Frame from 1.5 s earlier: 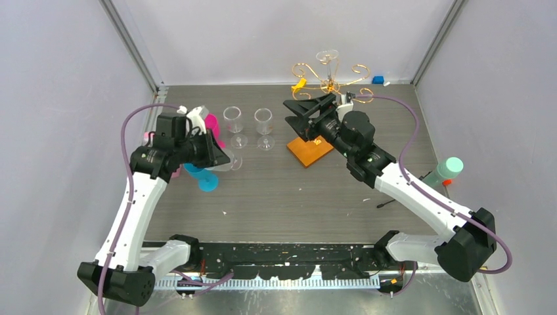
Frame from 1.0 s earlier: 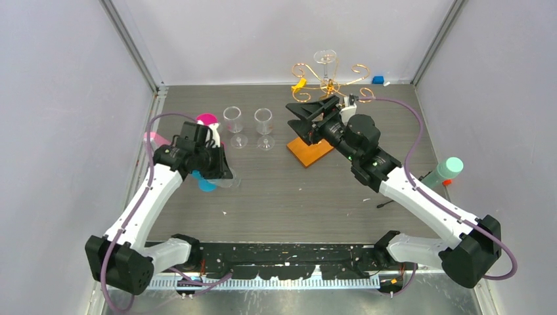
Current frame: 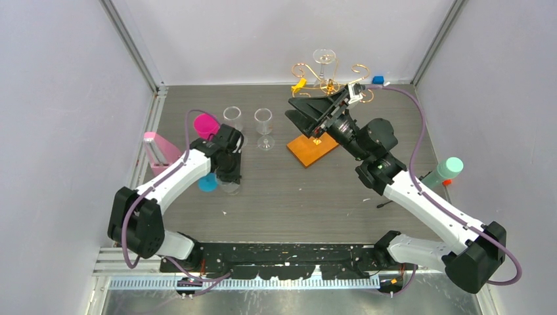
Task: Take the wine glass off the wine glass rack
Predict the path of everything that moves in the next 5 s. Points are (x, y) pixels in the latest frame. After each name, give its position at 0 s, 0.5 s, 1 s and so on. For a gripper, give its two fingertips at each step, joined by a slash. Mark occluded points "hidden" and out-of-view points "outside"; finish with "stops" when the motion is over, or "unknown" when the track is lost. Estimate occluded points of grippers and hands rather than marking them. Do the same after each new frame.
robot's left gripper: (235, 181)/(238, 181) (236, 170)/(243, 170) (227, 151)/(247, 151) (212, 144)/(240, 145) (218, 152)/(244, 154) stops
robot's right gripper: (290, 100)/(286, 111) (296, 99)/(296, 108) (317, 80)/(328, 89) (339, 49)/(355, 60) (335, 56)/(342, 62) (330, 56)/(337, 63) (334, 52)/(338, 59) (333, 53)/(334, 57) (332, 54)/(332, 54) (336, 50)/(336, 50) (343, 51)/(343, 51)

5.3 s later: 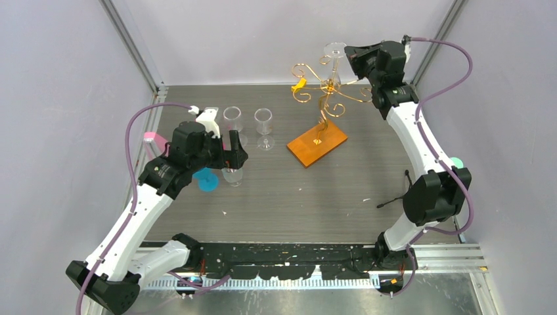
tall clear wine glass: (333, 71) (324, 72) (313, 71) (297, 62) (276, 61) (256, 92) (249, 117) (244, 131) (244, 132) (235, 127) (218, 120)
robot's left gripper: (221, 153)/(247, 155) (221, 153)/(247, 155) (221, 152)/(246, 155) (219, 152)/(245, 154) (215, 150)/(242, 151) (218, 135)/(244, 143) (229, 112)/(252, 130) (247, 108)/(260, 120) (259, 118)/(260, 119) (246, 110)/(247, 111) (209, 91)/(211, 91)
robot's right gripper: (347, 50)/(347, 50) (341, 54)/(341, 54) (327, 51)/(327, 51) (311, 38)/(311, 38) (293, 30)/(293, 30) (275, 63)/(275, 63) (264, 91)/(264, 91) (262, 97)/(262, 97) (261, 98)/(261, 99) (266, 95)/(267, 111) (250, 139)/(259, 146)

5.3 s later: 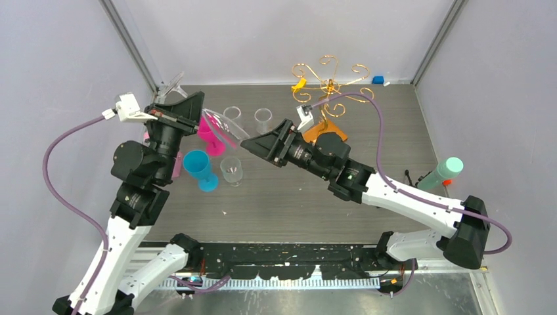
tall clear wine glass: (209, 117) (206, 119) (205, 117) (219, 105) (248, 102) (275, 144) (278, 164) (270, 165) stops
robot's left gripper: (200, 92)/(201, 91) (194, 96)/(195, 95) (186, 99)/(189, 95) (191, 114)/(207, 105) (177, 123)/(205, 123) (173, 138)/(205, 142) (175, 143)/(206, 149) (173, 151)/(205, 157) (175, 153)/(206, 159) (175, 152)/(206, 158) (168, 157)/(201, 161)
robot's right gripper: (243, 143)/(250, 148) (234, 139)/(235, 140) (232, 134)/(232, 134) (241, 122)/(241, 123) (265, 117)/(266, 117) (290, 151)/(291, 150) (282, 172)/(283, 171) (271, 171)/(272, 170) (268, 167)/(270, 165) (261, 162)/(265, 159) (249, 158)/(264, 149)

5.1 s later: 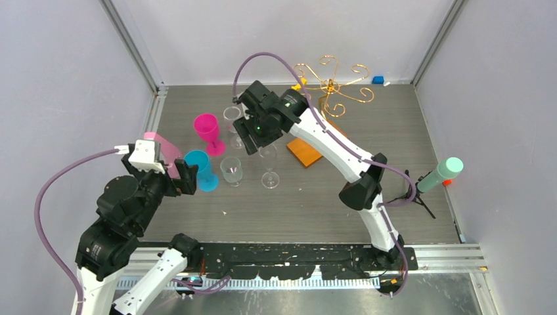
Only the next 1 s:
robot's left gripper: (165, 160)/(198, 163) (154, 181)/(186, 179) (122, 192)/(156, 186)
robot's right gripper: (249, 153)/(265, 143) (308, 136)/(331, 128) (411, 139)/(439, 141)

